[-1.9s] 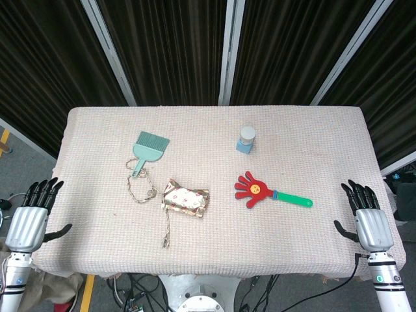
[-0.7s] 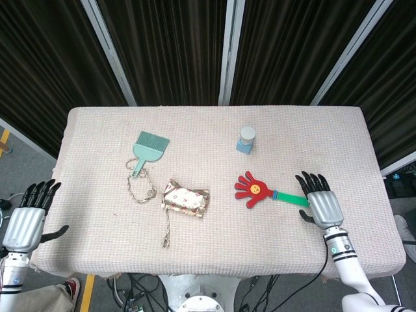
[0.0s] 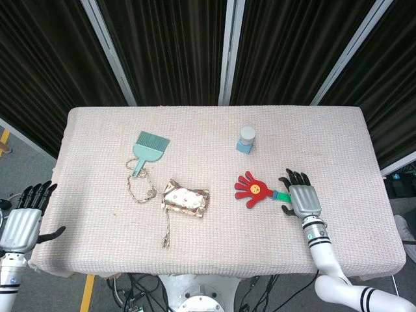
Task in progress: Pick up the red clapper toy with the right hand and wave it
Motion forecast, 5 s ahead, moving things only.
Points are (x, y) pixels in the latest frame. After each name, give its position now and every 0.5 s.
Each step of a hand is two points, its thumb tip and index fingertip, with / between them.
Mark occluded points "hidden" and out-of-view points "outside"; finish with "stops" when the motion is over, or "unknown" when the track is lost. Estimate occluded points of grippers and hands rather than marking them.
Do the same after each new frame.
red hand-shaped clapper toy with green handle: (270, 193) (270, 193) (270, 193) (270, 192) (270, 192) (271, 190) (272, 186) (271, 178) (267, 178) (274, 179) (273, 186)
right robot hand: (282, 206)/(279, 179) (281, 204)/(280, 187) (283, 201)/(282, 187) (282, 200)/(281, 188) (282, 199)/(281, 190) (284, 197)/(282, 189) (285, 192)/(284, 183) (283, 186)/(283, 177) (281, 186)/(280, 176) (288, 187)/(286, 174) (291, 190)/(287, 176)

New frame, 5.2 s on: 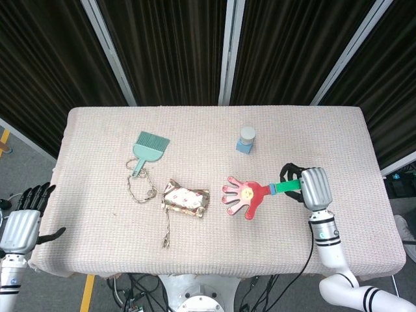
red hand-shaped clapper toy with green handle: (263, 192) (270, 182) (311, 144) (281, 169) (274, 170) (281, 166) (269, 189) (271, 178) (271, 180) (270, 184) (269, 193)
right robot hand: (286, 192)/(282, 181) (289, 187)/(286, 174) (310, 177)/(307, 164) (296, 181)/(294, 169) (291, 179)/(290, 168) (289, 177)/(290, 166) (291, 189)/(289, 179) (290, 183)/(287, 172) (290, 184)/(287, 173) (286, 189)/(285, 180) (286, 199)/(283, 184)

